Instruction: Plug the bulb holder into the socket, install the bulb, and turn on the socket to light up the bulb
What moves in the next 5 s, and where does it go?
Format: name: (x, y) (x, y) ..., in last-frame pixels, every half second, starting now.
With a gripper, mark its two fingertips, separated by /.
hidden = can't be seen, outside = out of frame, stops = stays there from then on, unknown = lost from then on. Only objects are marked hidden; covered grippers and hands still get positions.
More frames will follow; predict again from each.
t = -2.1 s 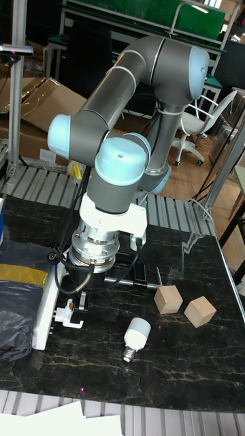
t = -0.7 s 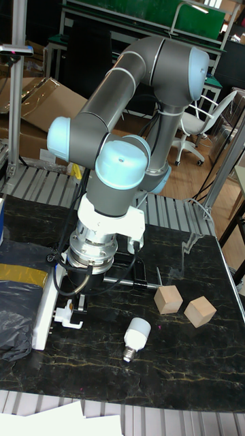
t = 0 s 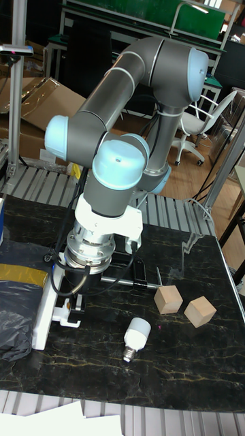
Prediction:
black two-finger gripper: (73, 321)/(76, 305) (72, 320)/(75, 305) (72, 320)/(75, 304) (72, 320)/(75, 304) (67, 321)/(72, 299) (65, 323)/(71, 295) (69, 319)/(77, 290) (78, 309)/(89, 281) (88, 298)/(101, 271) (107, 291)/(127, 271) (118, 294)/(142, 280)

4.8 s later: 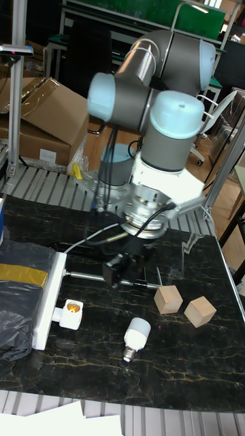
black two-finger gripper: (115, 288)/(137, 271) (123, 302)/(150, 292) (131, 317)/(163, 313) (132, 320)/(165, 322) (131, 320)/(164, 325) (129, 321)/(163, 327) (128, 321)/(162, 328) (126, 322)/(158, 329) (122, 322)/(155, 331) (119, 323)/(151, 332) (118, 324)/(150, 332)

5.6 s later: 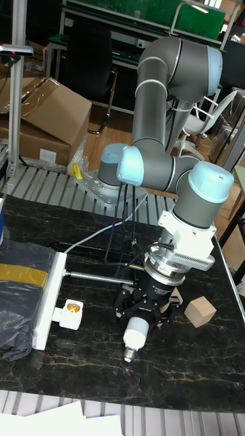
white light bulb: (135, 337) (132, 336) (129, 335) (128, 335) (129, 334) (130, 333) (130, 323) (127, 312) (109, 291) (91, 283) (76, 276)
black two-finger gripper: (117, 326)/(149, 333) (115, 325)/(146, 332) (114, 324)/(142, 331) (114, 324)/(141, 330) (117, 323)/(142, 330) (120, 323)/(142, 329) (119, 314)/(142, 318) (115, 303)/(138, 305) (96, 283)/(117, 278) (76, 274)/(94, 268) (60, 268)/(76, 259)

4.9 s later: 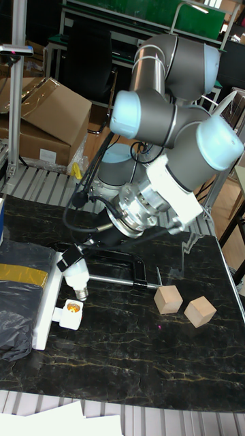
white light bulb: (76, 276) (77, 285) (78, 290) (75, 286) (73, 284) (74, 282) (76, 282) (76, 284) (76, 286) (76, 288) (75, 288)
black two-finger gripper: (60, 268)/(76, 259) (63, 281)/(73, 267) (65, 290)/(70, 273) (64, 288)/(67, 271) (63, 286)/(65, 269) (64, 284)/(67, 267) (67, 285)/(69, 268) (67, 286)/(69, 269) (68, 288)/(69, 271) (68, 289)/(70, 272) (67, 289)/(69, 272)

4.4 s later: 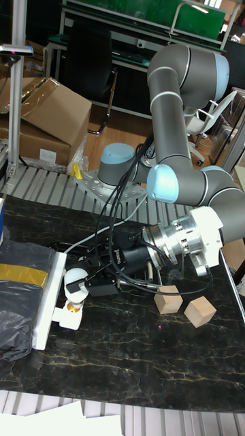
white light bulb: (76, 288) (75, 288) (74, 289) (74, 289) (73, 290) (74, 290) (74, 291) (75, 291) (74, 293) (73, 294) (74, 295)
black two-finger gripper: (68, 289)/(70, 272) (67, 289)/(69, 272) (66, 290)/(68, 273) (65, 290)/(68, 273) (65, 290)/(67, 274) (65, 291)/(68, 273) (66, 291)/(68, 273) (66, 292)/(68, 272) (67, 292)/(68, 273) (68, 293)/(68, 273) (70, 294)/(70, 274)

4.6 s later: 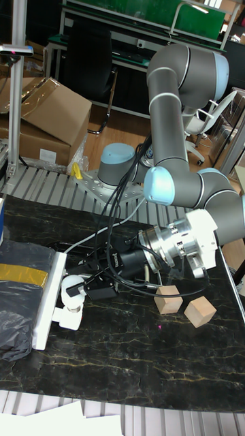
white light bulb: (73, 294) (74, 295) (75, 295) (76, 296) (76, 296) (77, 296) (76, 296) (76, 296) (76, 296) (77, 296) (80, 296)
black two-finger gripper: (68, 293)/(68, 273) (71, 294)/(71, 274) (73, 295)/(73, 275) (75, 296)/(75, 276) (76, 298)/(76, 277) (77, 299)/(77, 277) (77, 299)/(77, 277) (77, 299)/(77, 277) (77, 298)/(78, 277) (78, 298)/(78, 277) (81, 296)/(81, 276)

